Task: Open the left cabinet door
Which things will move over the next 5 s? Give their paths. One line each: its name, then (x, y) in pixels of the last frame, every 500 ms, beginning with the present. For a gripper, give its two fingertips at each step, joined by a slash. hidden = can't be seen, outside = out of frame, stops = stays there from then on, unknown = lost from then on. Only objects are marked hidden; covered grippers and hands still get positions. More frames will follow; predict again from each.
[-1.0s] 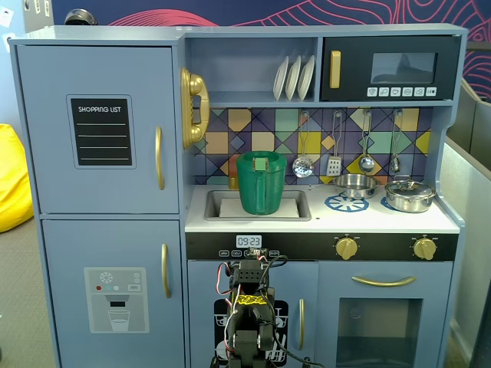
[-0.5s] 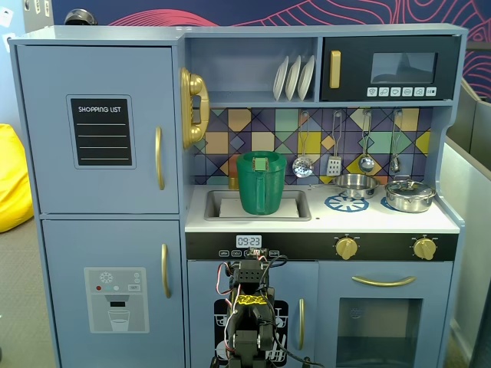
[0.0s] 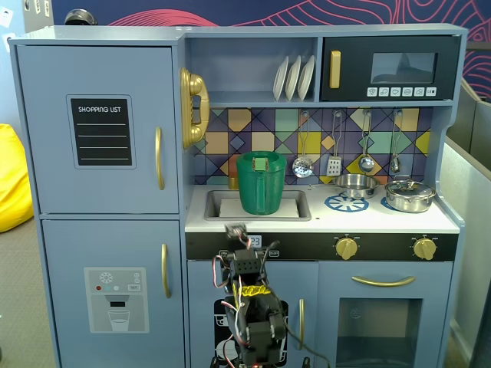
blue cabinet door with shopping list: (102, 130) (102, 130) (102, 130) (100, 132) (97, 134) (95, 135) (96, 135) (97, 134) (97, 134) (78, 142) (73, 144)
gripper: (247, 295)/(246, 295) (208, 212)/(206, 213) (187, 172)/(179, 174) (172, 161)/(160, 164) (154, 160)/(142, 164) (132, 174)/(121, 182) (160, 164)/(149, 171) (189, 156)/(178, 161) (188, 157)/(179, 161) (137, 175)/(130, 182) (186, 182)/(178, 187)

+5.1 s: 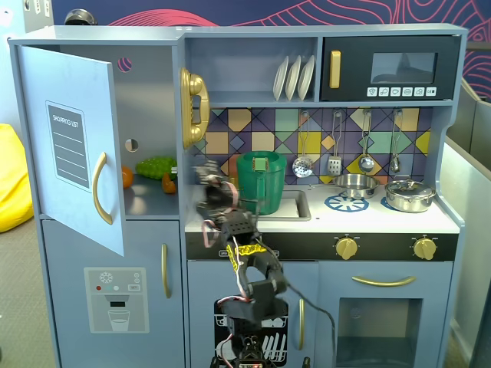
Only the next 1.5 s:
gripper: (217, 195)/(210, 198) (265, 293)/(257, 293) (266, 326)/(259, 326) (259, 330)/(258, 330)

